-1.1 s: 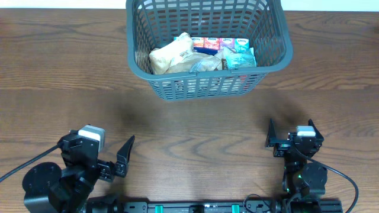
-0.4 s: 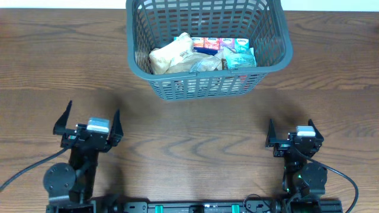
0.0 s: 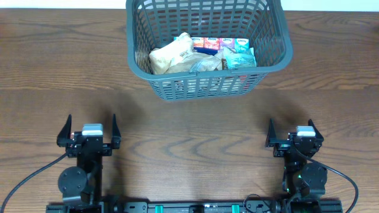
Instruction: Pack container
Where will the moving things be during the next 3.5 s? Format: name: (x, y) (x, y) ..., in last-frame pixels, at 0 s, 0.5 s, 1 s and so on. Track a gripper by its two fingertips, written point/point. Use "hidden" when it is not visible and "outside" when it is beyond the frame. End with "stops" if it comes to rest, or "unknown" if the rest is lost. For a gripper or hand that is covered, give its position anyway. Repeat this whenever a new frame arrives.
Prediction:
robot's left gripper: (72, 116)/(110, 116) (82, 120)/(117, 119) (85, 121)/(119, 120) stops

